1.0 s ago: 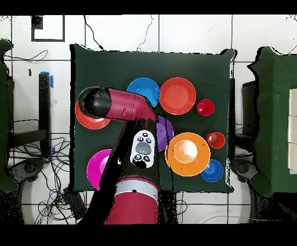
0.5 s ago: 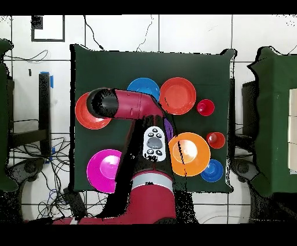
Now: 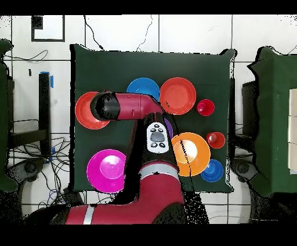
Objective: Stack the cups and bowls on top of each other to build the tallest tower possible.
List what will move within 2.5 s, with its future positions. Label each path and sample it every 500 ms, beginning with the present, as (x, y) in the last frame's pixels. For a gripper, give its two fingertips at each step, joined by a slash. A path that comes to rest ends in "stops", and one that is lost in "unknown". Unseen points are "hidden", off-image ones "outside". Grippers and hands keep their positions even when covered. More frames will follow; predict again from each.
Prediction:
red bowl: (94, 110) (94, 110) (95, 110) (97, 108) (93, 104) (90, 101)
gripper: (114, 96)/(123, 99) (107, 102)/(116, 104) (103, 104)/(111, 107) (105, 105)/(113, 107) (105, 104)/(113, 106) (106, 103)/(111, 105)

